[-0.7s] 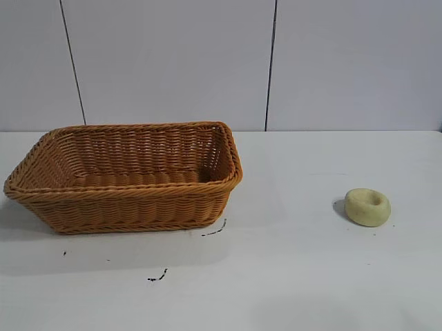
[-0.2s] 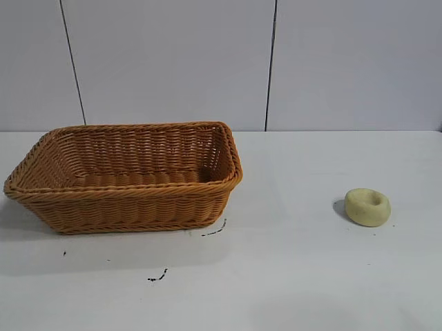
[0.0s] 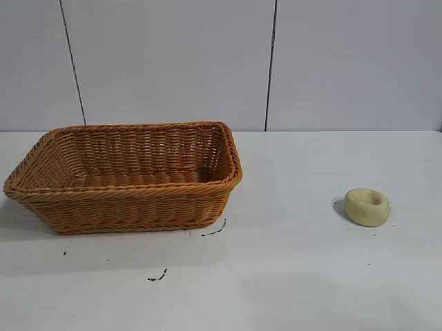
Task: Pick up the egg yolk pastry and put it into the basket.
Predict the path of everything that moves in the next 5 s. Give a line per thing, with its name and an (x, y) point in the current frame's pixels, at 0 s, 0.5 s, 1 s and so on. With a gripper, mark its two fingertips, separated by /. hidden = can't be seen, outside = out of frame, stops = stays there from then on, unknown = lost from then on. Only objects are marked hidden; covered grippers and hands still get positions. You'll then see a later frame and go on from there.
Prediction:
pale yellow egg yolk pastry: (367, 207) (367, 207) (367, 207) (367, 207) (367, 207) (368, 203) (368, 137) (318, 70) (248, 88) (186, 139) (145, 175)
robot's right gripper: outside outside/(432, 33) (382, 114)/(428, 117) (341, 154)/(381, 153) (339, 201)/(377, 198) (347, 208)/(364, 207) (353, 130)/(363, 130) (305, 61)/(315, 61) (171, 83)/(181, 81) (128, 165)/(140, 161) (113, 159)/(150, 148)

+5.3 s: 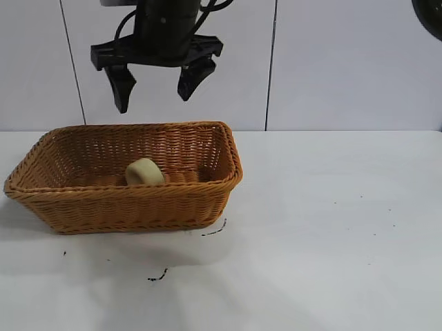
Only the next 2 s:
robot's right gripper: (119, 101)/(158, 93) (252, 78)/(285, 75) (345, 69)/(380, 70) (413, 78)/outside outside

